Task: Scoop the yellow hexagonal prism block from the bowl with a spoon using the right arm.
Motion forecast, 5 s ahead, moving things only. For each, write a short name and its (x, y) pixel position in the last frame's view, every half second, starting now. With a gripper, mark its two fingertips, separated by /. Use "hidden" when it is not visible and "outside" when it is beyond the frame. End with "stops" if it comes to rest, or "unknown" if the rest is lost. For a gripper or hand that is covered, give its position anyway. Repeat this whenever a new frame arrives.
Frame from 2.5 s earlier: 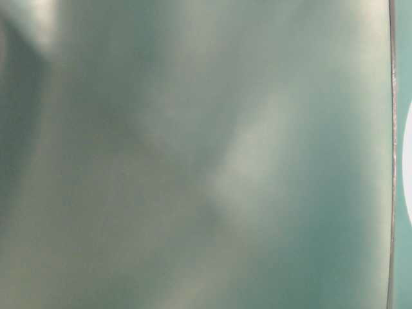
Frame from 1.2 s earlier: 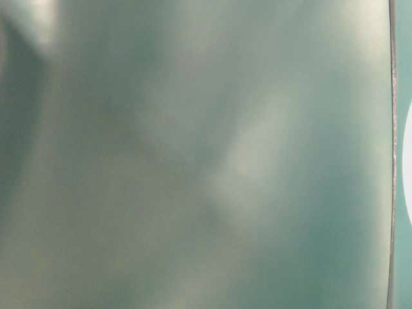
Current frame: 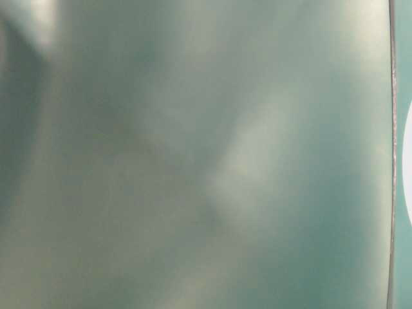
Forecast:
red plastic spoon: hidden hidden hidden (386, 68) (394, 77) (400, 83) hidden hidden hidden (381, 145) hidden
robot's right gripper: outside outside outside (360, 3)/(354, 22) (359, 50)/(354, 60) (399, 74)/(387, 82) outside/(405, 104) outside outside/(401, 144) (362, 158)/(353, 157) (364, 96)/(359, 96)

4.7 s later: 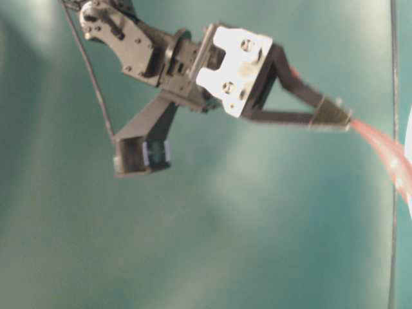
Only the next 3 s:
red plastic spoon: (381, 145) hidden hidden hidden (392, 110) (363, 132) (317, 161)
robot's right gripper: (349, 125)/(344, 126) (397, 83)/(388, 83) outside outside outside (399, 171)/(391, 161) (303, 146)/(305, 139)

